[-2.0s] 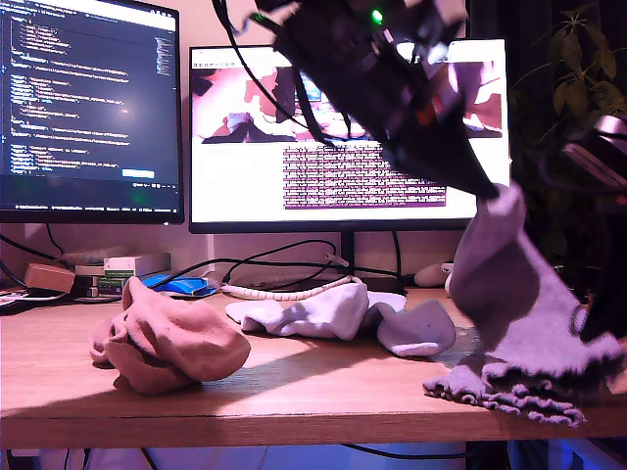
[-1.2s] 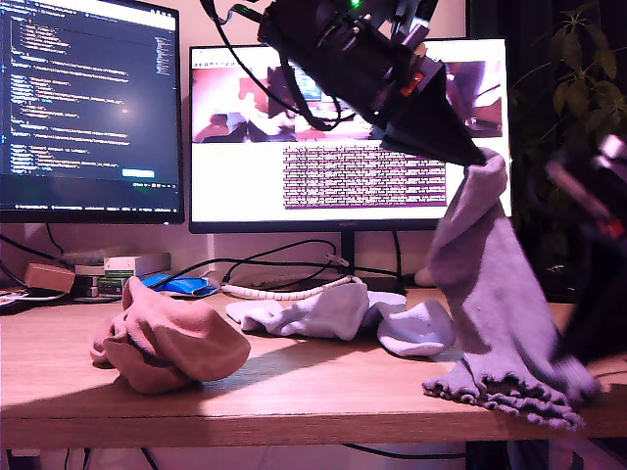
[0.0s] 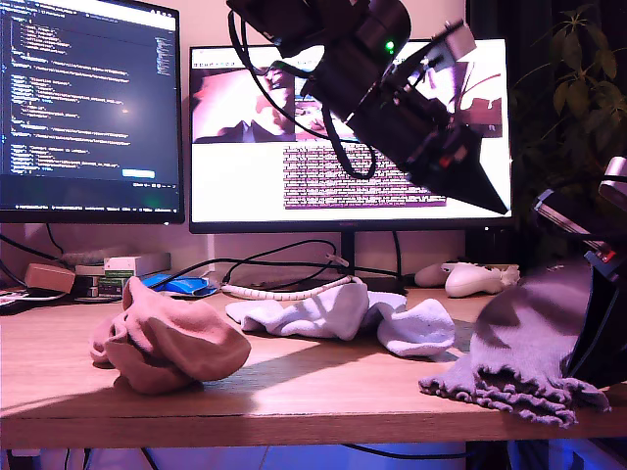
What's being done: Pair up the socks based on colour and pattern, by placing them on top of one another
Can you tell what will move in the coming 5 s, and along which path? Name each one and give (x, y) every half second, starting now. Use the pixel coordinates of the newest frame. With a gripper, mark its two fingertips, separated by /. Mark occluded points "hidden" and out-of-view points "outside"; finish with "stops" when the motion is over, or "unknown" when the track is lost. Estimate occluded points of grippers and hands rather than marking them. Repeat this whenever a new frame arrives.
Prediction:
purple frilled sock: (511, 369) (504, 366) (497, 364) stops
white sock: (307, 314) (307, 314) (307, 314) (307, 314) (307, 314) (307, 314) (307, 314) (307, 321) (317, 317) (322, 327) (327, 337)
left gripper: (504, 214)/(507, 210) (439, 205)/(443, 201) (374, 196)/(378, 192) (355, 211)/(359, 207) (347, 232)/(352, 228) (340, 249)/(345, 244) (353, 305)/(357, 297) (341, 320)/(347, 314) (345, 302)/(353, 297) (357, 306)/(367, 295) (370, 310)/(382, 293)
right gripper: (565, 377)/(572, 382) (559, 340)/(581, 358) (552, 304)/(591, 334) outside outside outside (598, 215)/(603, 219) (593, 211)/(598, 214) (591, 209)/(596, 212) stops

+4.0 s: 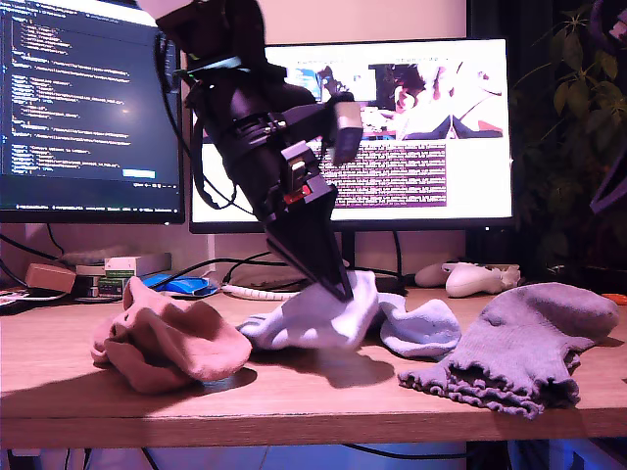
white sock: (317, 317) (322, 327) (327, 337) (331, 348) stops
white sock: (409, 324) (409, 324) (409, 324) (409, 324) (416, 322) (384, 284) (324, 261) (324, 250) (323, 246) (349, 360) (350, 362)
left gripper: (345, 302)/(353, 297) (357, 306)/(367, 295) (370, 310)/(382, 293) (382, 314)/(397, 291) (384, 320)/(393, 307) (364, 291)/(371, 284) (321, 262)/(327, 256) (324, 250)/(330, 244) (326, 234)/(334, 229) (333, 276)/(351, 270) (322, 265)/(337, 260)
right gripper: (591, 209)/(596, 212) (589, 208)/(594, 211) (588, 207)/(592, 211) (587, 206)/(591, 210) (587, 206)/(591, 210) (587, 206)/(591, 210) (586, 206)/(590, 210) (586, 206)/(590, 210) (581, 204)/(585, 208) (581, 204)/(585, 208) (573, 181)/(577, 185)

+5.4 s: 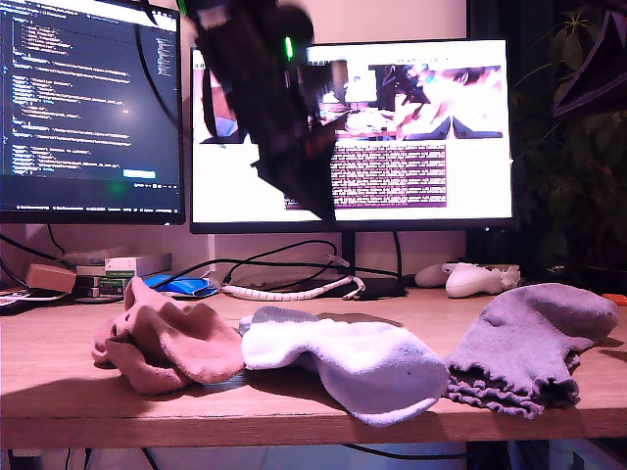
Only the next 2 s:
left gripper: (330, 224)/(336, 220) (273, 117)/(278, 113) (170, 102)/(175, 96) (91, 92)/(96, 85) (66, 93)/(71, 87)
right gripper: (553, 112)/(556, 117) (558, 73)/(566, 78) (538, 62)/(545, 67) (524, 55)/(530, 59) outside

